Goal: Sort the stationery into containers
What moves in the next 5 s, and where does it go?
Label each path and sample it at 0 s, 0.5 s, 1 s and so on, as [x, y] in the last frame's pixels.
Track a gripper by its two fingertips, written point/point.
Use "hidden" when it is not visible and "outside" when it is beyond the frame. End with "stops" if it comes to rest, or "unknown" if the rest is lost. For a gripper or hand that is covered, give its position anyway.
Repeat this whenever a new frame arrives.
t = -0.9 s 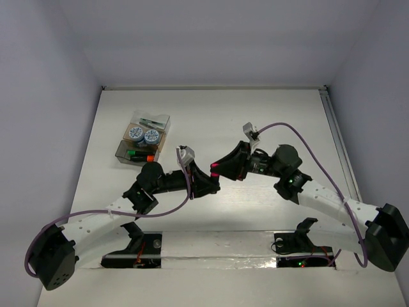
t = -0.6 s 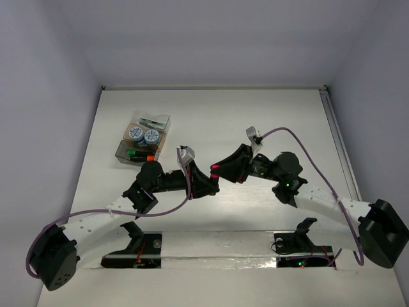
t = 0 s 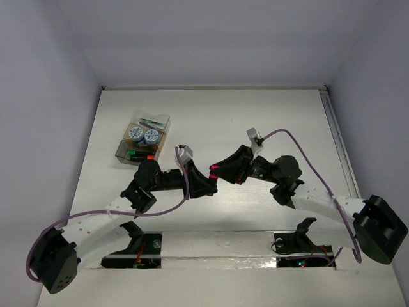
black highlighter with pink cap: [213, 181] [212, 182] [211, 184] [210, 183] [209, 175] [194, 145] [156, 127] [136, 146] [141, 151] [143, 153] [142, 153]
robot's left gripper: [216, 184]/[217, 187] [215, 186]/[216, 189] [215, 188]/[215, 190] [214, 185]/[214, 188] [214, 185]/[214, 187] [204, 144]/[206, 146] [155, 126]/[157, 124] [139, 148]/[140, 145] [139, 154]/[141, 150] [136, 157]/[141, 145] [137, 131]/[151, 121]
robot's right gripper: [209, 173]/[209, 170] [208, 175]/[208, 172] [207, 178]/[207, 175] [208, 178]/[208, 175] [207, 176]/[207, 173] [218, 185]/[225, 174] [220, 193]/[234, 186] [219, 196]/[234, 189] [219, 196]/[234, 189] [219, 193]/[234, 186] [244, 163]/[262, 161]

